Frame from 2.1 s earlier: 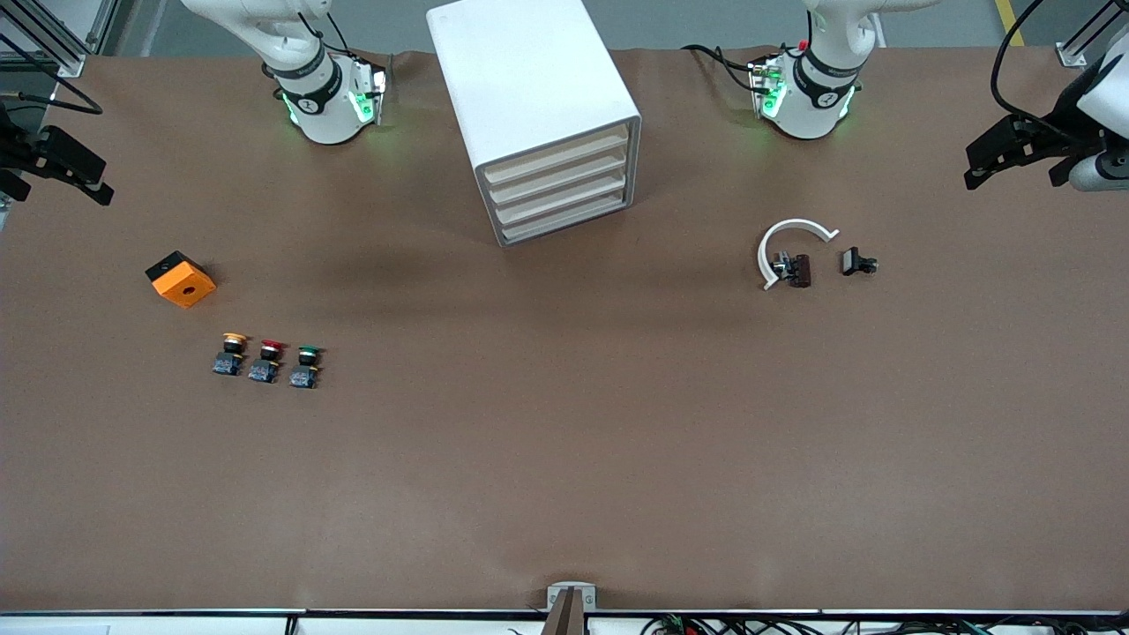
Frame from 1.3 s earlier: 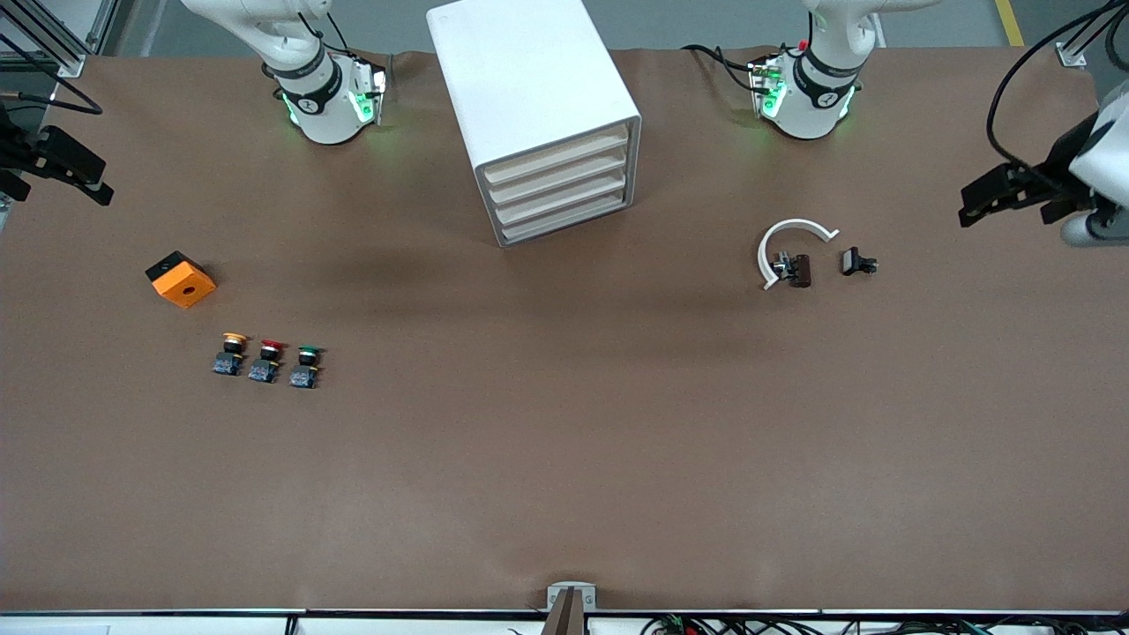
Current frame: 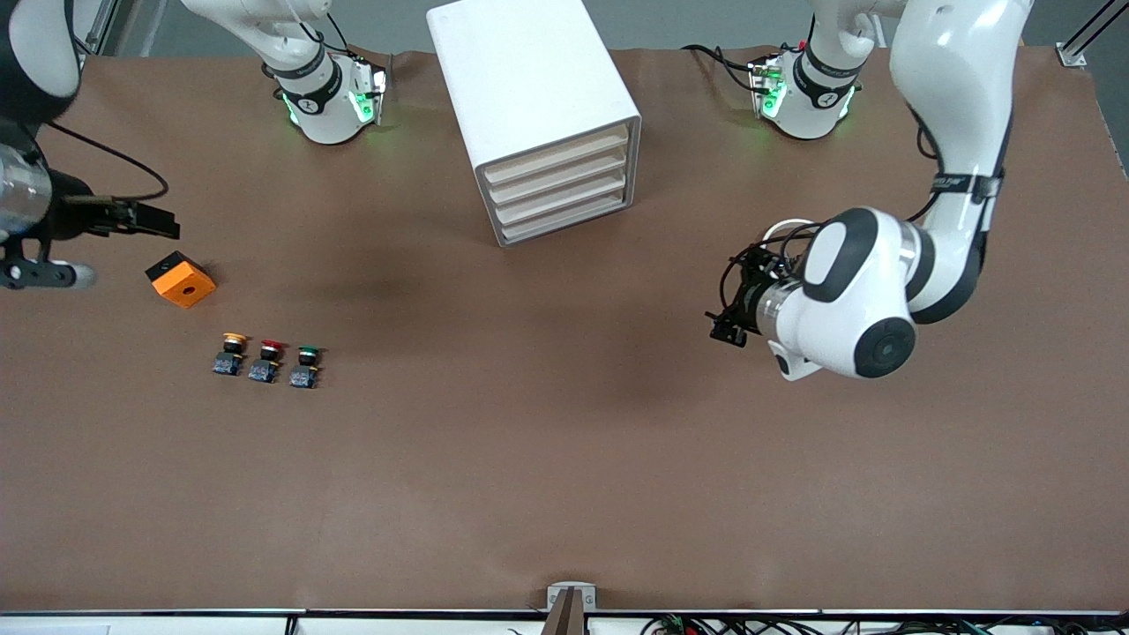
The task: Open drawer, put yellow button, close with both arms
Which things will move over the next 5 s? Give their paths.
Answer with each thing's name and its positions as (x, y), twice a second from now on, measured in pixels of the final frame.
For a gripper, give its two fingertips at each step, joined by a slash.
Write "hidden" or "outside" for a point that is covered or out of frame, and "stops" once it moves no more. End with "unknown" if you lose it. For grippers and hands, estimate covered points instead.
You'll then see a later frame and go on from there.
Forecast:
yellow push button: (229, 355) (229, 355) (229, 355) (229, 355) (229, 355) (229, 355) (229, 355) (225, 356) (219, 348) (240, 306) (316, 237)
white cabinet drawer: (540, 102) (540, 102) (540, 102) (540, 102) (540, 102) (540, 102) (540, 103) (546, 118) (559, 152) (568, 175) (570, 179)
robot's left gripper: (708, 312)/(728, 262) (644, 291)/(649, 245) (595, 257)/(591, 217) (580, 223)/(575, 188) (566, 185)/(561, 160) (560, 163)/(557, 148) (558, 155)/(557, 150) (564, 167)/(564, 162) (579, 201)/(578, 196) (590, 227)/(589, 219) (612, 274)/(609, 238)
robot's right gripper: (114, 231)/(178, 233) (151, 294)/(207, 297) (164, 343)/(213, 350) (189, 347)/(234, 356) (198, 349)/(242, 356) (198, 348)/(242, 356) (211, 351)/(240, 356) (216, 355)/(236, 358) (210, 354)/(230, 357) (206, 315)/(229, 320) (296, 238)/(319, 252)

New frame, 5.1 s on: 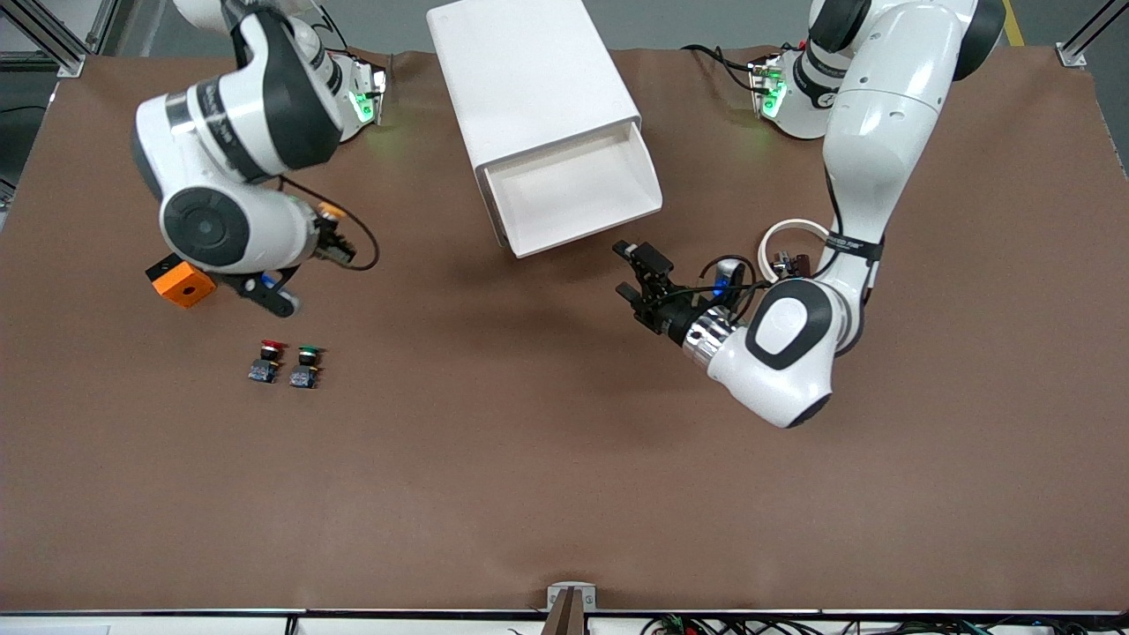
yellow push button: (326, 228) (447, 179) (527, 179) (561, 194) (569, 197) (571, 201) (571, 201) (571, 201) (571, 201) (566, 190) (554, 168)
white cabinet drawer: (570, 180) (570, 180) (570, 180) (570, 180) (570, 180) (570, 180) (570, 180) (570, 180) (570, 180) (564, 167) (554, 143)
robot's left gripper: (617, 282)/(615, 244) (669, 319)/(670, 269) (743, 358)/(746, 299) (770, 359)/(805, 312) (764, 353)/(812, 320) (751, 341)/(804, 320) (707, 307)/(762, 295) (649, 288)/(702, 281) (615, 256)/(665, 246) (594, 233)/(643, 223) (575, 206)/(624, 197)
robot's right gripper: (313, 226)/(335, 240) (446, 165)/(463, 185) (524, 172)/(535, 194) (560, 185)/(568, 206) (566, 187)/(574, 208) (569, 188)/(578, 214) (563, 164)/(582, 214) (477, 150)/(510, 201) (309, 164)/(360, 202) (204, 186)/(263, 208) (135, 197)/(198, 208)

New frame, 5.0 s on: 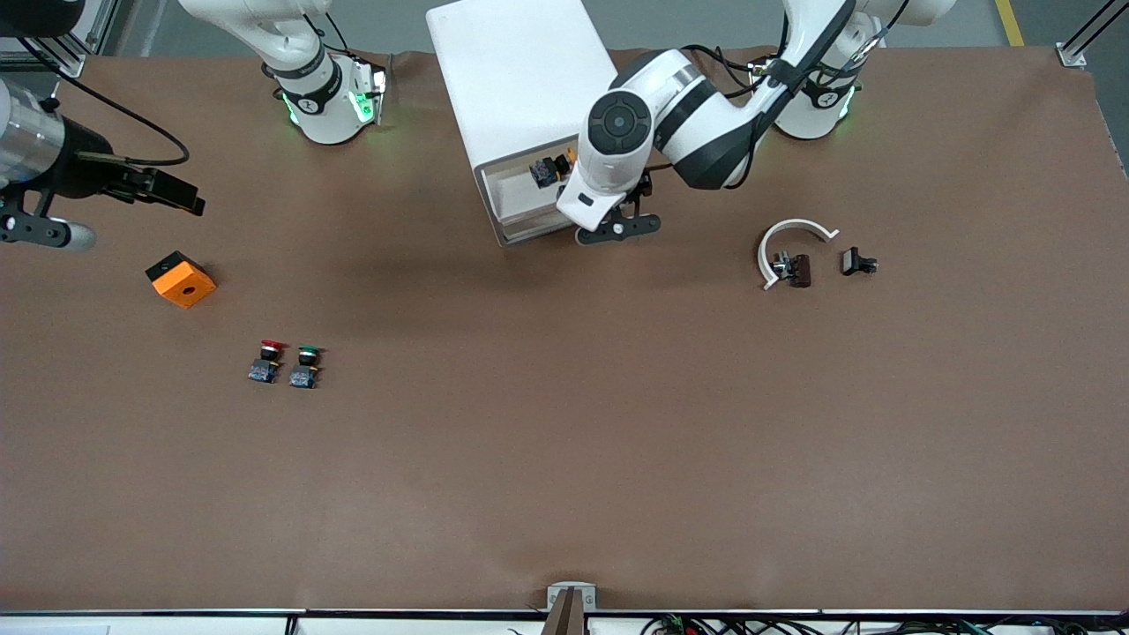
white cabinet drawer: (554, 143) (541, 109) stops
robot's left gripper: (575, 206)/(624, 197) (560, 178)/(608, 170) (558, 174)/(606, 165) (580, 218)/(629, 204) (672, 294)/(720, 269) (758, 339)/(807, 309) (839, 338)/(898, 311) (940, 254)/(1014, 239) (950, 191)/(1026, 188) (948, 178)/(1023, 175) (950, 190)/(1026, 187)
robot's right gripper: (136, 197)/(198, 208) (104, 180)/(169, 188) (83, 172)/(151, 180) (76, 170)/(145, 180) (63, 164)/(130, 176) stops

